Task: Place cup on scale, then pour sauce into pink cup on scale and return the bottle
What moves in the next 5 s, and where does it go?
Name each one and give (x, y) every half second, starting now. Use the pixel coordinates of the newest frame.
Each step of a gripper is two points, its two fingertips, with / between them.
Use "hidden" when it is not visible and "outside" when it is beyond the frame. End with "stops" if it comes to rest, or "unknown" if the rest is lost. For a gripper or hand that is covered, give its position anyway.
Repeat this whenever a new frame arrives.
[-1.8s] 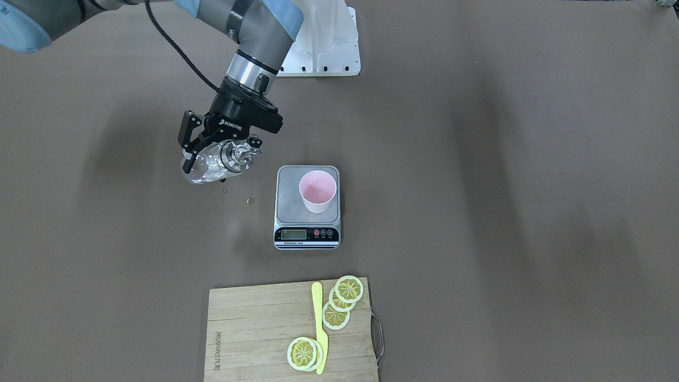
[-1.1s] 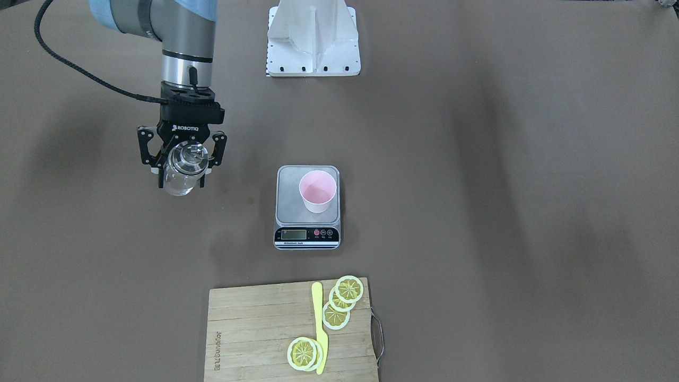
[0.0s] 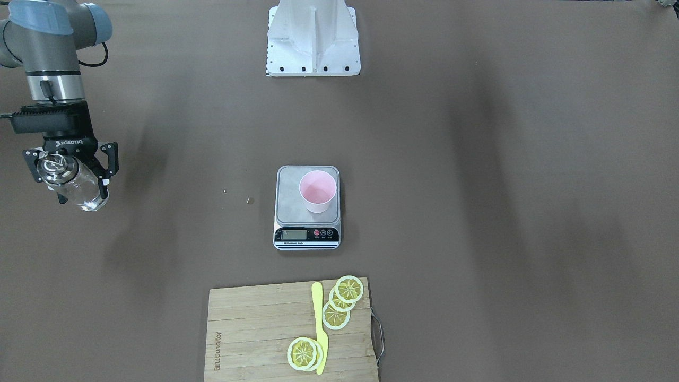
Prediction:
clear glass sauce bottle: (75, 185) (46, 195) (17, 205) (1, 209) stops
robot's right gripper: (104, 197)/(68, 201) (52, 225)/(17, 230) (12, 223)/outside outside outside outside (4, 213)/outside (9, 212)/outside (11, 212)/outside (12, 213)/outside (17, 209)/outside

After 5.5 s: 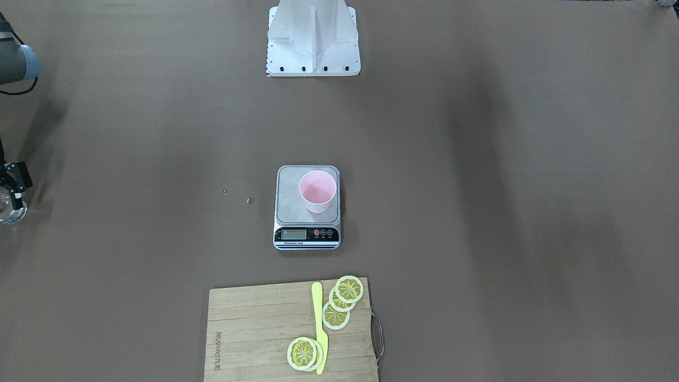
robot's right gripper: (17, 209)/outside (16, 203)/outside (16, 192)/outside (10, 172)/outside outside outside outside outside outside outside outside

